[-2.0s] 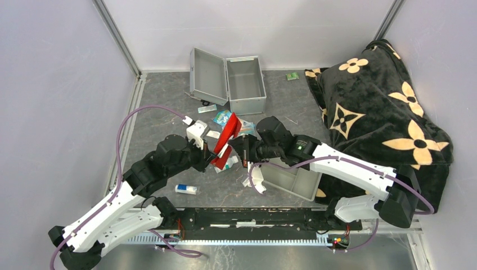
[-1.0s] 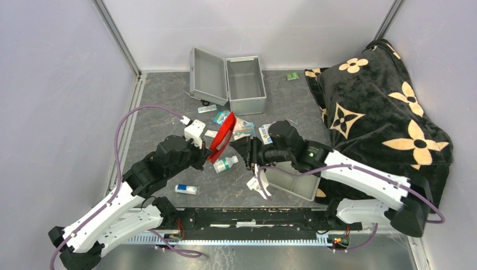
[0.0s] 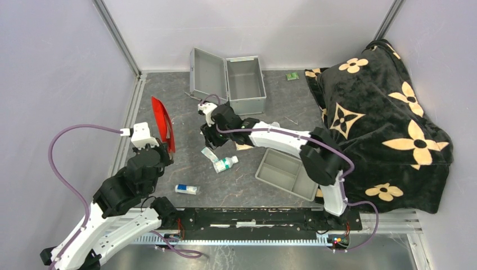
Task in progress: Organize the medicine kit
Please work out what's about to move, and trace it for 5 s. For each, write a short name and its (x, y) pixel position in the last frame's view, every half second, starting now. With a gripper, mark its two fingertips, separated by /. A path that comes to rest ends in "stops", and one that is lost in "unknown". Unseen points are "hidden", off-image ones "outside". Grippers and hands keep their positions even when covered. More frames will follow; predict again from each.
red fabric pouch: (163, 125) (163, 125) (170, 125) (177, 125) (185, 125) (202, 129) (218, 133) (221, 135) (224, 137) (216, 133) (209, 129)
white and teal bandage strip: (210, 154) (210, 154) (215, 147) (220, 138) (226, 129) (230, 131) (233, 133) (227, 138) (224, 142) hidden hidden
robot's left gripper: (166, 142)/(166, 142) (165, 143)/(165, 143) (165, 143)/(165, 143) (166, 143)/(166, 143) (183, 143)/(183, 143) (203, 146)/(203, 146) (210, 148)/(210, 148) (212, 149)/(212, 149) (214, 151)/(214, 151) (215, 152)/(215, 152) (211, 149)/(211, 149)
robot's right gripper: (207, 144)/(213, 139) (211, 153)/(217, 148) (213, 153)/(215, 152) (223, 147)/(223, 147) (231, 128)/(231, 128) (238, 122)/(238, 122) (238, 131)/(238, 131) (229, 142)/(229, 142) (226, 143)/(226, 143) (230, 145)/(228, 144) (233, 144)/(232, 139)

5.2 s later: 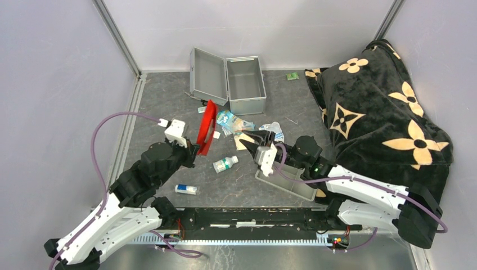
red fabric pouch: (206, 128) (179, 123) (171, 123) (172, 123) (172, 123) (173, 123) stops
white bandage strip: (210, 134) (210, 134) (210, 134) (210, 134) (211, 134) (213, 137) (216, 141) (219, 145) stops
robot's left gripper: (200, 144)/(200, 144) (175, 139)/(175, 139) (173, 140)/(173, 140) (174, 141)/(174, 141) stops
robot's right gripper: (240, 139)/(242, 131) (223, 132)/(227, 125) (213, 137)/(217, 130) (215, 133)/(220, 128) (214, 133)/(218, 129) (221, 140)/(223, 137) (224, 143)/(224, 143) (219, 133)/(221, 130) (215, 145)/(216, 139) stops

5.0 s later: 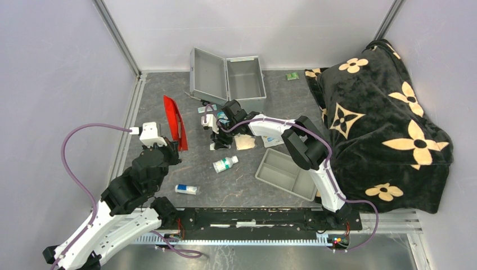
red fabric pouch: (176, 123) (176, 123) (177, 123) (191, 127) (220, 135) (229, 141) (231, 142) (231, 143) (231, 143) (229, 141) (209, 132)
white bandage strip: (220, 146) (220, 146) (220, 144) (227, 141) (236, 138) (232, 143) (232, 151) (230, 151) hidden hidden (223, 139)
robot's left gripper: (177, 140)/(177, 140) (177, 140)/(177, 140) (178, 140)/(178, 140) (188, 141)/(188, 141) (215, 151)/(215, 151) (220, 155)/(220, 155) (221, 155)/(221, 155) (222, 156)/(222, 156) (222, 156)/(222, 156) (221, 154)/(221, 154) (199, 145)/(199, 145)
robot's right gripper: (215, 148)/(215, 142) (215, 146)/(215, 142) (215, 144)/(215, 144) (223, 134)/(223, 134) (233, 137)/(233, 137) (228, 153)/(228, 153) (229, 154)/(229, 154) (227, 151)/(227, 151) (230, 155)/(227, 153) (231, 157)/(225, 152) (236, 153)/(236, 143)

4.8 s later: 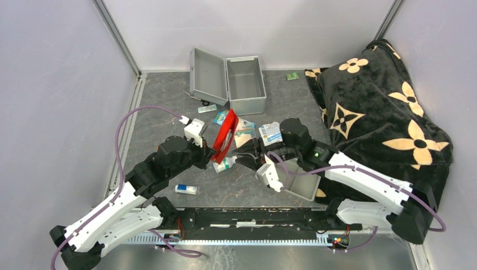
red fabric pouch: (224, 136) (190, 129) (157, 124) (157, 124) (157, 125) (158, 125) (158, 125) (158, 125) (159, 125) (160, 125) (168, 125)
grey metal case with hinged lid: (228, 81) (228, 81) (228, 80) (227, 76) (227, 72) stops
white and teal bandage strip: (207, 109) (207, 109) (207, 109) (207, 109) (207, 109) (207, 109) (207, 109) (208, 111) (211, 113) (213, 123) (214, 127)
teal plastic packet: (225, 120) hidden hidden hidden (225, 120) (225, 120) (225, 120) (225, 121) (227, 123) (232, 129) (234, 130)
tan and teal plaster packet: (243, 128) hidden hidden hidden (244, 130) (244, 130) (244, 130) (244, 130) (246, 131) (251, 134) (253, 135)
robot's left gripper: (215, 150)/(215, 150) (173, 139)/(173, 139) (162, 142)/(162, 142) (161, 142)/(161, 142) (162, 142)/(162, 142) (162, 142)/(162, 142) (162, 143)/(162, 143) (162, 143)/(162, 143) (163, 143)/(163, 143) (163, 143)/(163, 143) (170, 143)/(170, 143)
robot's right gripper: (235, 161)/(232, 153) (233, 134)/(237, 125) (213, 121)/(219, 115) (203, 115)/(209, 108) (210, 107)/(219, 100) (211, 104)/(220, 98) (210, 106)/(218, 104) (215, 104)/(216, 104) (220, 109)/(220, 109) (226, 119)/(226, 119) (219, 108)/(220, 107)

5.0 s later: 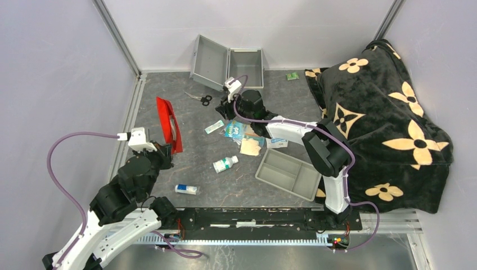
robot's right gripper: (217, 108)/(220, 105) (215, 120)/(221, 115) (215, 122)/(221, 117) (221, 123)/(222, 123) (218, 126)/(218, 126) (217, 121)/(220, 117) (220, 125)/(224, 119) (221, 124)/(222, 123) (222, 125)/(222, 125) (223, 122)/(223, 122) (220, 138)/(218, 127)

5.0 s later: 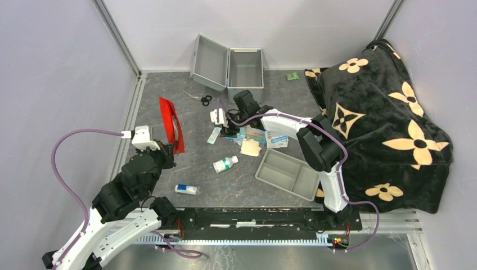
white and teal bandage strip: (214, 135) (214, 136) (214, 136) (214, 138) (213, 144) (212, 149) (213, 151) (213, 151) (211, 149) stops
robot's right gripper: (220, 136)/(218, 126) (219, 143)/(213, 134) (218, 141)/(214, 132) (218, 141)/(217, 135) (217, 144)/(217, 144) (215, 149)/(215, 149) (214, 144)/(221, 142) (212, 143)/(222, 145) (212, 142)/(223, 144) (204, 138)/(213, 137) (209, 142)/(217, 138)

